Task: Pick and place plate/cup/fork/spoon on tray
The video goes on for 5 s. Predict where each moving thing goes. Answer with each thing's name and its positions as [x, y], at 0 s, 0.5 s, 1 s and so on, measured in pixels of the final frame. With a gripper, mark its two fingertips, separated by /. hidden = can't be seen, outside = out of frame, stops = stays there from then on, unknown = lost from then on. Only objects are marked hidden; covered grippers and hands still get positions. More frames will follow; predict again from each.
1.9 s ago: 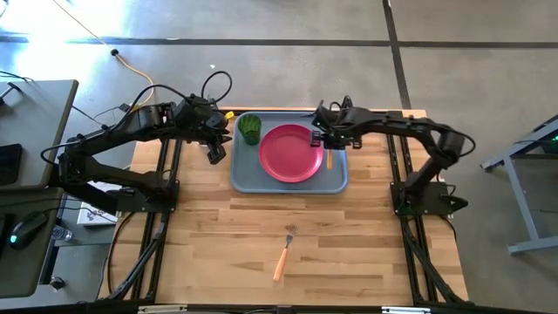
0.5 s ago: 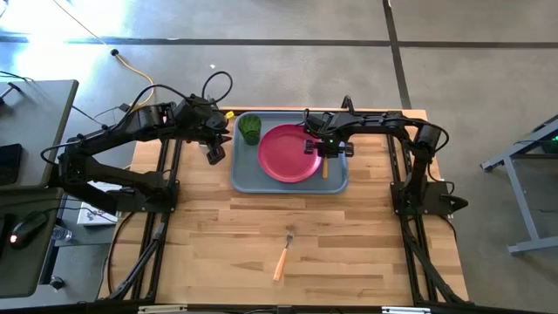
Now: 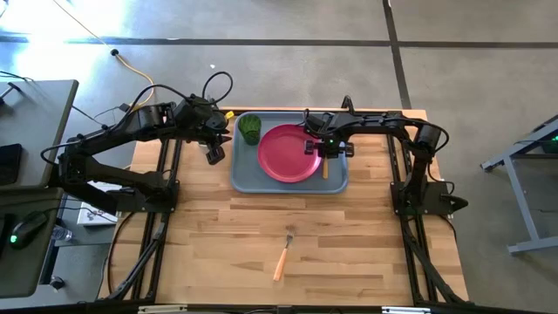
robot's left gripper: [229, 132]/[231, 137] [229, 132]/[231, 137] [229, 132]/[231, 137] [229, 132]/[231, 137] [229, 132]/[231, 137] [228, 129]/[230, 134] [227, 129]/[231, 137] [232, 145]/[235, 151] [245, 159]/[249, 164] [262, 174]/[265, 179] [273, 182]/[276, 188]
robot's right gripper: [324, 157]/[325, 157] [324, 159]/[325, 159] [323, 158]/[326, 158] [324, 158]/[328, 158] [323, 157]/[327, 157] [326, 152]/[330, 152] [323, 148]/[327, 148] [323, 135]/[328, 133] [319, 113]/[323, 110] [324, 109]/[328, 106] [325, 107]/[329, 103]

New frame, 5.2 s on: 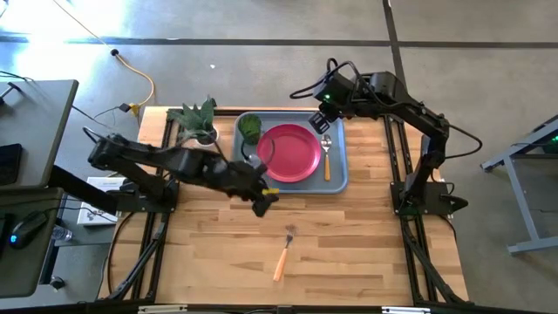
fork with peach handle: [284, 253] [284, 253] [284, 253] [284, 253] [284, 253] [284, 253] [284, 252] [283, 250] [281, 249] [285, 244] [293, 235]
robot's left gripper: [273, 192]/[278, 198] [275, 213]/[281, 218] [274, 221]/[281, 227] [275, 230]/[282, 236] [274, 238]/[281, 243] [277, 248]/[284, 254] [281, 253]/[286, 257] [278, 247]/[282, 251] [277, 247]/[279, 249] [283, 248]/[284, 250] [297, 239]/[298, 241]

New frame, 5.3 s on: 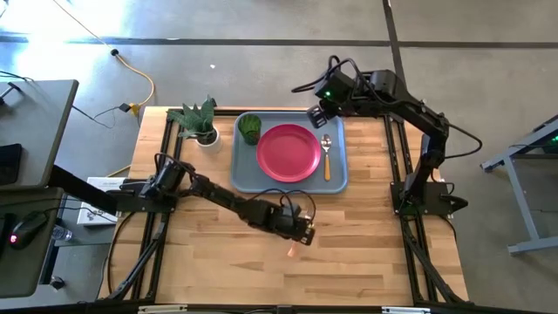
robot's left gripper: [301, 232]/[303, 233] [305, 226]/[307, 226] [303, 228]/[305, 228] [303, 230]/[307, 230] [302, 229]/[307, 229] [300, 232]/[305, 233] [281, 215]/[285, 219] [249, 186]/[252, 191] [219, 168]/[221, 175] [202, 161]/[203, 168] [202, 161]/[203, 167]
robot's right gripper: [325, 105]/[330, 102] [327, 102]/[331, 99] [326, 102]/[330, 98] [326, 102]/[330, 98] [327, 103]/[332, 99] [324, 110]/[328, 107] [322, 112]/[326, 109] [318, 123]/[322, 121] [314, 162]/[319, 160] [318, 194]/[323, 194] [312, 212]/[320, 211]

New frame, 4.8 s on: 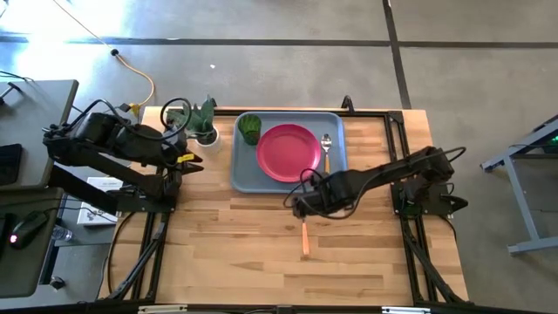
fork with peach handle: [304, 230] [304, 230] [304, 230] [304, 230] [305, 230] [305, 230] [305, 230] [305, 227] [312, 214] [323, 196] [333, 159]
robot's left gripper: [202, 161]/[203, 167] [202, 161]/[203, 167] [202, 158]/[204, 165] [203, 159]/[204, 165] [204, 159]/[205, 166] [204, 159]/[205, 166] [204, 159]/[205, 166] [204, 159]/[205, 166] [204, 159]/[205, 166] [204, 157]/[205, 164] [202, 135]/[205, 141]
robot's right gripper: [313, 207]/[319, 206] [311, 215]/[321, 215] [304, 223]/[312, 223] [302, 227]/[309, 227] [301, 229]/[308, 229] [303, 228]/[308, 228] [305, 228]/[306, 228] [304, 225]/[305, 225] [305, 214]/[306, 214] [320, 194]/[321, 194] [332, 157]/[334, 157]

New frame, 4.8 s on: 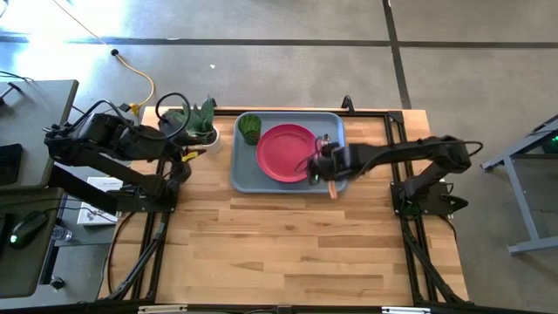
fork with peach handle: [330, 171] [339, 142] [336, 139] [336, 145] [336, 151] stops
robot's left gripper: [204, 144]/[206, 150] [200, 123]/[204, 129] [196, 108]/[201, 114] [194, 104]/[199, 109] [191, 98]/[196, 102] [189, 96]/[195, 101] [189, 96]/[195, 101] [189, 96]/[195, 101] [189, 96]/[195, 101] [190, 97]/[195, 101] [196, 106]/[201, 111]
robot's right gripper: [327, 173]/[329, 173] [339, 143]/[340, 143] [334, 140]/[336, 140] [338, 146]/[340, 145] [338, 154]/[339, 154] [336, 157]/[337, 157] [334, 158]/[336, 158] [335, 156]/[336, 156] [334, 156]/[337, 157] [333, 157]/[338, 157] [331, 150]/[336, 151]

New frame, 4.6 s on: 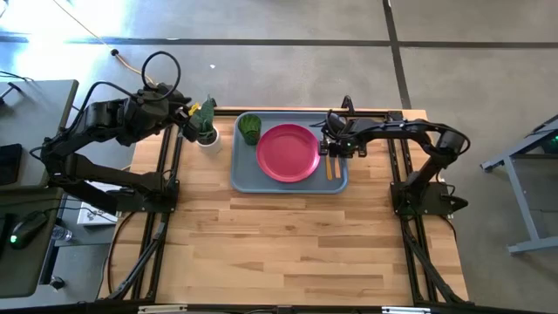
robot's left gripper: [191, 98]/[197, 103] [198, 111]/[202, 117] [198, 125]/[201, 130] [210, 145]/[211, 150] [216, 159]/[217, 164] [219, 163]/[219, 168] stops
robot's right gripper: [333, 156]/[337, 156] [328, 149]/[333, 149] [296, 145]/[300, 144] [285, 156]/[287, 155] [280, 157]/[281, 155] [314, 143]/[312, 139] [349, 149]/[349, 144] [346, 173]/[345, 168] [344, 180]/[344, 175] [344, 184]/[343, 179] [344, 185]/[344, 181]

